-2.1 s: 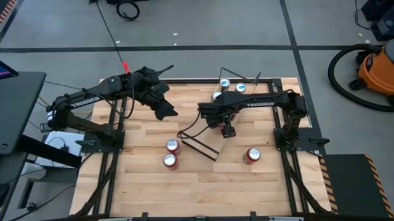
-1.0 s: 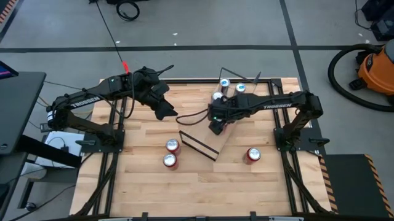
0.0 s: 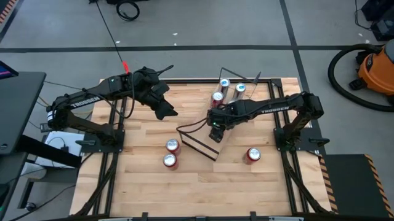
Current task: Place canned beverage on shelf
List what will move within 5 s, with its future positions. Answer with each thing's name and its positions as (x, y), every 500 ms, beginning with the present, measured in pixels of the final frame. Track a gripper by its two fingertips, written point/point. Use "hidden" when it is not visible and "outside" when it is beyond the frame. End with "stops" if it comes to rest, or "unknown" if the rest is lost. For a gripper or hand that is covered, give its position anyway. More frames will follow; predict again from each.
red soda can: hidden (217, 132) (218, 132) (219, 132) (218, 132) (217, 131) (213, 125) (207, 117) stops
robot's right gripper: (215, 133)/(222, 122) (219, 137)/(218, 123) (224, 133)/(225, 117) (218, 133)/(226, 118) (213, 132)/(224, 120) (215, 133)/(223, 122) (209, 124)/(214, 112) (205, 120)/(208, 108) (203, 120)/(207, 108) (202, 120)/(207, 106) (222, 137)/(228, 123)

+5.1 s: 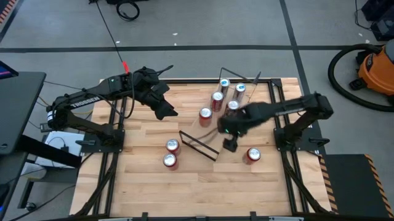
red soda can: (252, 156) (252, 156) (251, 156) (251, 157) (241, 148) (223, 136) (218, 134) (218, 136) stops
robot's right gripper: (226, 144)/(233, 129) (243, 153)/(256, 142) (245, 159)/(259, 149) (246, 164)/(257, 154) (249, 161)/(251, 147) (227, 140)/(229, 127) (223, 142)/(220, 129) (221, 144)/(217, 129) (224, 139)/(224, 123) (218, 140)/(228, 128) (215, 142)/(225, 129)

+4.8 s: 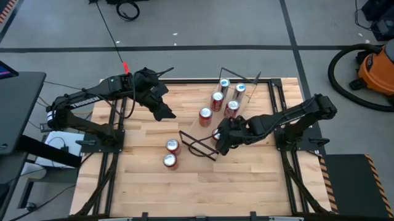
red soda can: (216, 138) (216, 138) (214, 140) (212, 141) (212, 140) (212, 139) (212, 139) (212, 139) (211, 136) (209, 134) (206, 132)
robot's right gripper: (216, 141)/(226, 128) (215, 141)/(222, 128) (214, 146)/(214, 132) (217, 145)/(211, 132) (216, 142)/(212, 126) (219, 143)/(224, 127) (214, 144)/(222, 131) (217, 145)/(223, 132) (216, 136)/(222, 126) (216, 139)/(220, 130) (213, 135)/(217, 126)

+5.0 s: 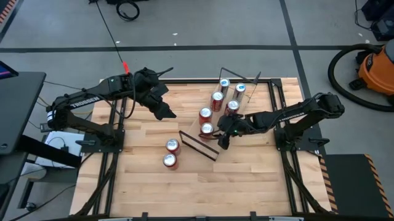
red soda can: (171, 162) (171, 162) (171, 162) (171, 162) (171, 162) (171, 162) (171, 162) hidden hidden (182, 174) (189, 171)
robot's left gripper: (171, 112)/(176, 117) (171, 112)/(176, 117) (171, 112)/(176, 117) (172, 112)/(176, 117) (166, 131)/(168, 138) (160, 155)/(163, 165) (160, 162)/(168, 173) (162, 158)/(174, 169) (166, 154)/(178, 163) (174, 162)/(183, 170) (186, 162)/(194, 170)
robot's right gripper: (213, 135)/(217, 126) (208, 137)/(212, 127) (205, 141)/(209, 131) (204, 137)/(207, 127) (219, 133)/(223, 124) (230, 127)/(234, 116) (235, 132)/(238, 120) (238, 140)/(240, 128) (239, 141)/(241, 128) (241, 141)/(243, 128) (244, 139)/(246, 126)

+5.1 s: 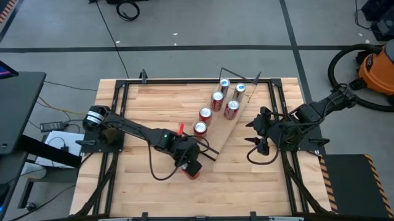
red soda can: (190, 171) (192, 170) (193, 170) (193, 169) (194, 168) (196, 170) stops
robot's left gripper: (187, 161)/(195, 169) (193, 162)/(200, 172) (192, 160)/(198, 172) (194, 159)/(199, 174) (189, 161)/(199, 172) (195, 163)/(200, 174) (203, 165)/(196, 177) (203, 166)/(197, 179) (193, 164)/(203, 172) (197, 163)/(209, 168) (198, 163)/(209, 170)

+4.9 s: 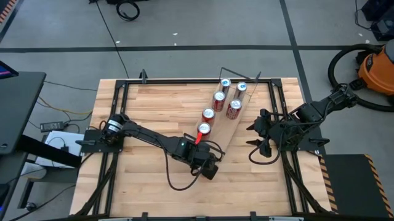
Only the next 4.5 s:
robot's left gripper: (198, 162)/(209, 169) (198, 165)/(209, 171) (190, 174)/(205, 179) (194, 169)/(200, 185) (201, 163)/(192, 178) (209, 167)/(197, 181) (210, 169)/(200, 183) (206, 167)/(204, 181) (203, 165)/(209, 175) (203, 164)/(212, 173)

